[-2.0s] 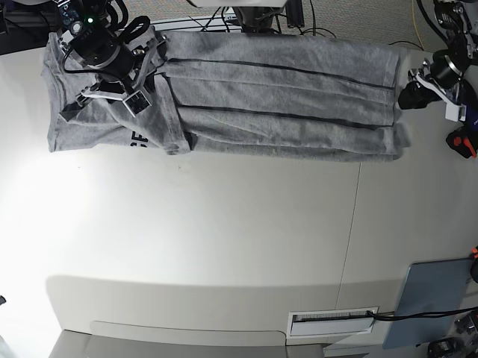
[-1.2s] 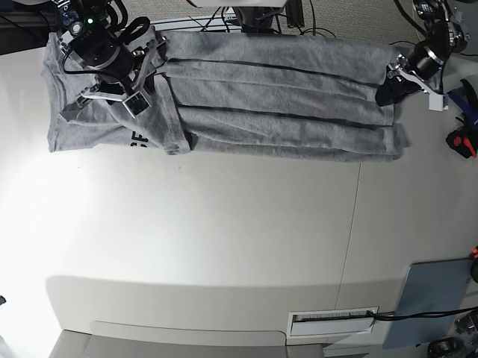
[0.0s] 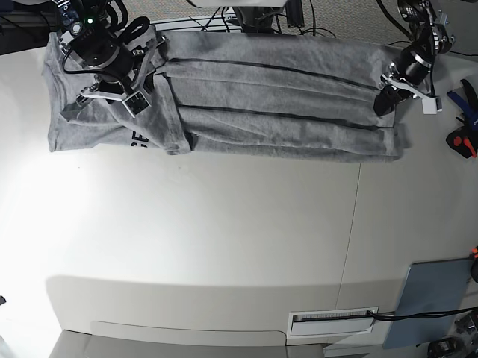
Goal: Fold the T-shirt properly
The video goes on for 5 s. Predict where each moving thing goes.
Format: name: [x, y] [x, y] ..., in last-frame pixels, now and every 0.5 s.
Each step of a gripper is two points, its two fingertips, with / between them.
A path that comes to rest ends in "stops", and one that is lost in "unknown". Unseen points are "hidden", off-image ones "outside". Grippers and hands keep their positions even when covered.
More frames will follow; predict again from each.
grey printed T-shirt: [223, 95] [223, 95] [219, 95] [190, 93] [179, 93] [169, 93] [164, 92] stops
robot's left gripper: [384, 115]/[382, 116] [385, 122]/[384, 123] [371, 131]/[371, 131] [289, 126]/[289, 126] [204, 109]/[203, 108] [150, 104]/[138, 88] [203, 124]/[189, 110] [210, 111]/[195, 99] [221, 125]/[203, 115] [215, 105]/[199, 96] [200, 120]/[199, 120]
robot's right gripper: [150, 82]/[139, 90] [137, 93]/[126, 100] [117, 108]/[106, 114] [41, 132]/[28, 134] [37, 132]/[24, 134] [37, 132]/[24, 134] [64, 129]/[51, 131] [74, 72]/[62, 76] stops

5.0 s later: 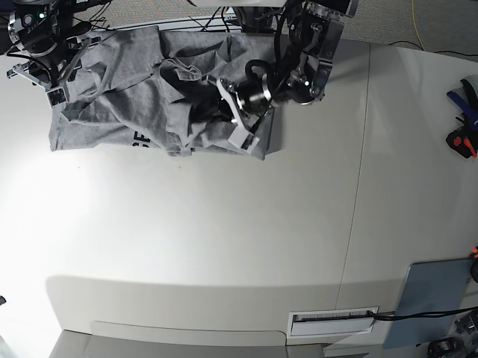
robot's left gripper: [200, 120]/[199, 120] [164, 137]/[163, 136] [165, 147]/[148, 132] [200, 154]/[181, 142] [165, 140]/[150, 127] [169, 157]/[154, 144] [219, 123]/[204, 111] [228, 108]/[213, 95] stops
robot's right gripper: [74, 70]/[62, 74] [74, 70]/[62, 74] [74, 70]/[62, 74] [74, 72]/[63, 77] [74, 72]/[63, 77] [93, 63]/[82, 67] [117, 24]/[107, 30] [152, 16]/[141, 20] [161, 25]/[150, 29] [169, 41]/[158, 44] [184, 38]/[175, 41]

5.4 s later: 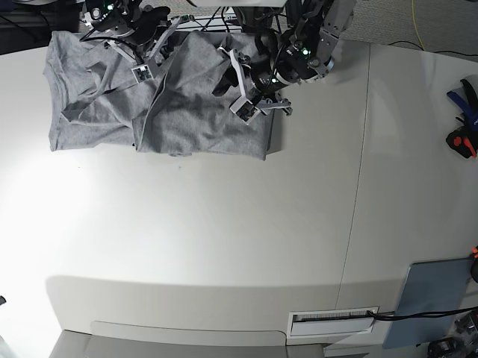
robot's left gripper: [229, 109]/[215, 96] [229, 109]/[215, 96] [229, 109]/[215, 96] [229, 109]/[215, 96] [229, 113]/[215, 100] [229, 114]/[215, 101] [231, 113]/[217, 100] [234, 112]/[220, 99] [234, 112]/[220, 99] [234, 112]/[220, 99] [232, 123]/[218, 110]
robot's right gripper: [175, 40]/[175, 40] [165, 45]/[161, 47] [181, 40]/[166, 44] [187, 42]/[172, 46] [190, 45]/[175, 48] [196, 40]/[181, 43] [182, 47]/[181, 48] [154, 51]/[153, 52] [150, 47]/[149, 48] [140, 40]/[125, 48] [114, 58]/[98, 64]

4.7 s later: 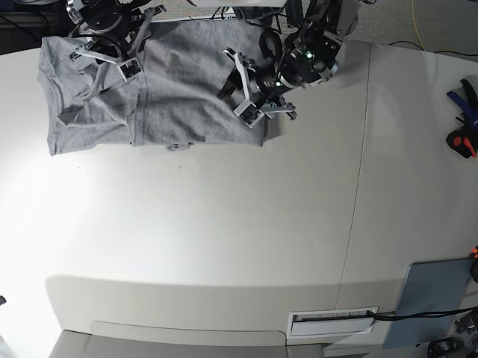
grey printed T-shirt: [157, 86] [159, 88] [163, 93] [171, 99] [178, 104] [186, 110] [187, 110] [190, 110] [176, 110] [192, 111] [218, 111]
robot's left gripper: [234, 112]/[220, 99] [232, 127]/[217, 115] [246, 159]/[232, 148] [274, 175]/[259, 165] [269, 177]/[255, 165] [264, 180]/[250, 168] [265, 178]/[251, 166] [266, 174]/[252, 162] [282, 156]/[267, 147] [279, 144]/[265, 135] [279, 144]/[265, 134]
robot's right gripper: [140, 40]/[124, 49] [88, 69]/[71, 73] [65, 84]/[50, 84] [54, 106]/[39, 105] [59, 112]/[46, 112] [78, 103]/[68, 103] [98, 105]/[88, 106] [116, 107]/[112, 107] [83, 111]/[81, 111] [105, 132]/[103, 133] [219, 126]/[217, 128]

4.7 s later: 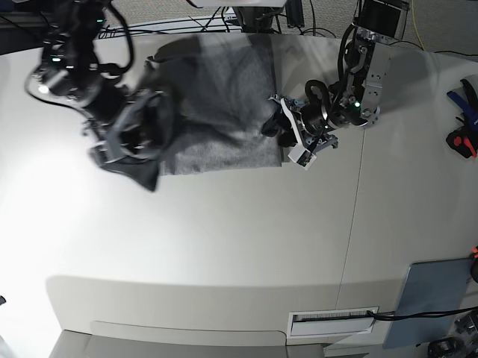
grey printed T-shirt: [207, 110] [227, 112] [232, 113] [235, 113] [235, 113] [235, 113] [235, 113] [241, 112] [243, 111] stops
robot's left gripper: [279, 144]/[265, 135] [279, 144]/[265, 135] [282, 145]/[268, 135] [302, 154]/[287, 147] [338, 168]/[323, 163] [344, 168]/[329, 164] [344, 167]/[329, 162] [345, 166]/[330, 161] [345, 166]/[330, 161] [340, 164]/[328, 160] [299, 113]/[296, 111]
robot's right gripper: [158, 135]/[156, 136] [250, 119]/[247, 120] [294, 104]/[283, 113] [311, 87]/[301, 100] [235, 130]/[221, 138] [224, 141]/[208, 149] [221, 150]/[219, 151] [286, 79]/[285, 81] [305, 60]/[303, 63] [305, 65]/[293, 83] [224, 154]/[224, 154]

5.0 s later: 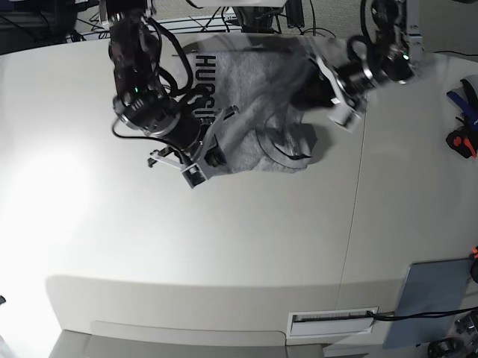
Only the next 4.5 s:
grey printed T-shirt: [244, 110] [234, 122] [224, 133] [229, 135] [237, 136] stops
robot's left gripper: [299, 113]/[296, 111] [257, 58]/[255, 56] [273, 112]/[271, 110] [285, 158]/[282, 157] [306, 156]/[303, 154] [316, 129]/[314, 127] [355, 59]/[352, 58] outside outside [323, 13]/[321, 13]
robot's right gripper: [224, 154]/[224, 154] [214, 151]/[213, 151] [168, 153]/[168, 153] [181, 112]/[181, 112] [144, 123]/[144, 123] [93, 93]/[93, 93] [86, 24]/[85, 24] outside outside outside

